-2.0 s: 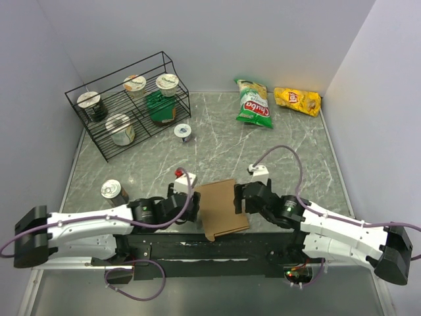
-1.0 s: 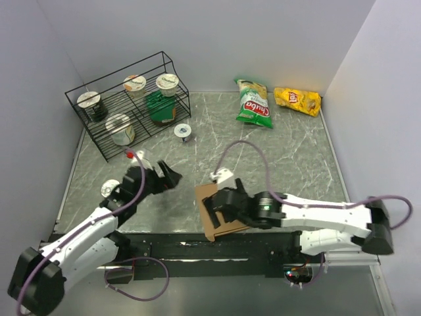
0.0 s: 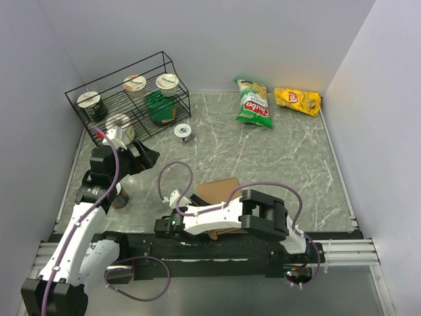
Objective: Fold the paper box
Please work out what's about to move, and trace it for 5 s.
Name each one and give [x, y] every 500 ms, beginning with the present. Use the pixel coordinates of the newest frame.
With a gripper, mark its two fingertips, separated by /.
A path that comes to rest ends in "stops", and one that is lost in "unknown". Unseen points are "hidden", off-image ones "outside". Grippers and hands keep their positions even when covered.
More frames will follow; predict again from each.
brown cardboard box: [223, 207] [238, 197] [245, 192] [243, 187] [224, 186] [217, 182] stops
robot's left gripper: [140, 159]/[158, 154] [139, 160]/[157, 155] [138, 161]/[157, 156] [139, 159]/[158, 156] [145, 152]/[163, 154] [179, 147]/[189, 155] [188, 150]/[195, 157] [190, 151]/[195, 156] [189, 154]/[193, 159] [192, 157]/[194, 159] [196, 157]/[196, 157]
robot's right gripper: [206, 214]/[214, 205] [223, 207]/[226, 204] [232, 202]/[233, 200] [235, 195]/[235, 195] [225, 181]/[225, 181] [220, 173]/[220, 173] [221, 172]/[221, 172] stops

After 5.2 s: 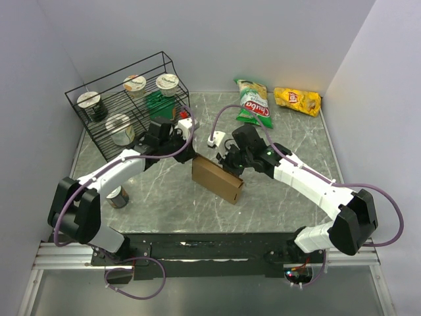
robot's left gripper: [197, 156]/[197, 156] [194, 157]/[194, 157] [191, 165]/[191, 165] stops
robot's right gripper: [224, 169]/[224, 169] [224, 167]/[224, 167] [224, 170]/[229, 162] [234, 178]/[247, 167] [246, 183]/[256, 177] [249, 164]/[255, 160] [244, 169]/[249, 165] [244, 169]/[249, 164] [246, 170]/[247, 168] [245, 169]/[245, 169] [243, 173]/[243, 173]

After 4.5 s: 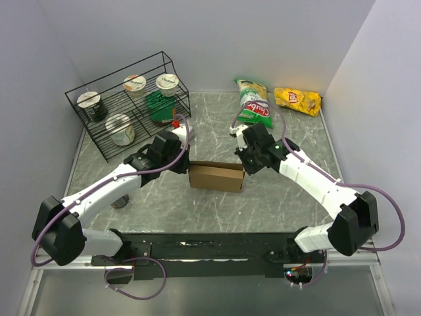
robot's left gripper: [190, 165]/[190, 165] [189, 165]/[189, 165] [190, 167]/[190, 167] [191, 170]/[191, 170] [189, 169]/[189, 169] [187, 169]/[187, 169] stops

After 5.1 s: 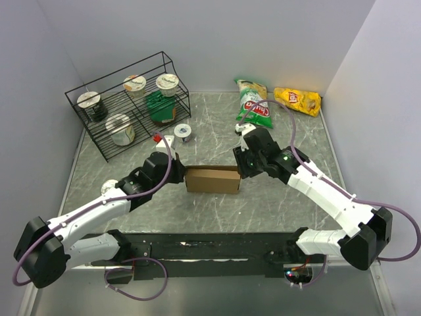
robot's right gripper: [239, 171]/[246, 168] [242, 169]/[247, 167] [242, 169]/[245, 167] [243, 168]/[243, 168] [242, 169]/[242, 169] [242, 172]/[242, 172] [241, 175]/[241, 175] [240, 174]/[240, 174] [240, 173]/[240, 173] [240, 175]/[240, 175] [240, 178]/[240, 178]

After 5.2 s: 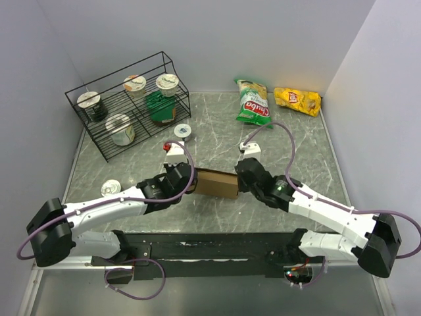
brown cardboard box: [213, 183] [213, 183] [217, 186] [219, 187] stops
robot's left gripper: [188, 171]/[188, 171] [188, 171]/[188, 171] [194, 173]/[194, 173] [196, 174]/[196, 174] stops
robot's right gripper: [240, 179]/[240, 179] [239, 180]/[240, 179] [234, 188]/[250, 185] [235, 192]/[256, 182] [237, 194]/[255, 178] [233, 197]/[246, 178] [234, 200]/[248, 181] [239, 197]/[254, 184] [242, 196]/[257, 183] [239, 193]/[250, 180] [242, 192]/[247, 185]

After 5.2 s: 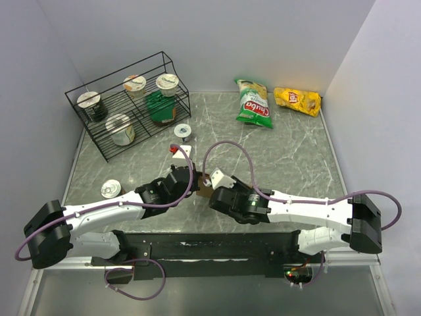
robot's left gripper: [198, 175]/[198, 175] [192, 182]/[204, 185] [180, 193]/[196, 197] [183, 168]/[198, 164] [192, 163]/[202, 160] [195, 166]/[202, 164] [199, 166]/[201, 165] stops

